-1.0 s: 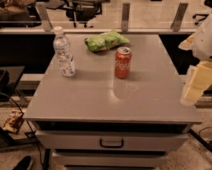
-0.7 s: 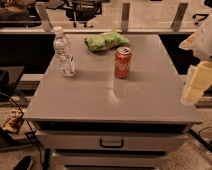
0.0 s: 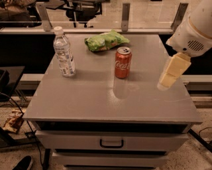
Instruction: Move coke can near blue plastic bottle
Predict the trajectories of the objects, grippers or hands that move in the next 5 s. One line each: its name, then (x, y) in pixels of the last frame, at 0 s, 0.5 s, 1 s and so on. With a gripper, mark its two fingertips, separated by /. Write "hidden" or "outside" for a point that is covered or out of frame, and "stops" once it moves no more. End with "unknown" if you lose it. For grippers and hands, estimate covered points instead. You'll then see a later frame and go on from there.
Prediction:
red Coca-Cola can: (123, 63) (123, 63) (123, 63) (123, 63) (123, 63) (122, 63) (119, 64) (109, 61) (98, 60) (90, 61) (86, 62)
robot gripper with yellow fingers: (161, 88)/(162, 78) (144, 80)/(147, 70) (129, 76)/(131, 66) (122, 75)/(125, 65) (118, 74)/(121, 64) (115, 72)/(119, 62) (114, 67)/(116, 62) (105, 64)/(107, 59) (94, 63)/(96, 58) (86, 64)/(88, 59) (82, 65)/(85, 60)

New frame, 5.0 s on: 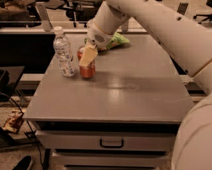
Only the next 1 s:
robot gripper with yellow fingers: (82, 65)/(85, 60) (82, 68)/(84, 61) (80, 72)/(83, 60)

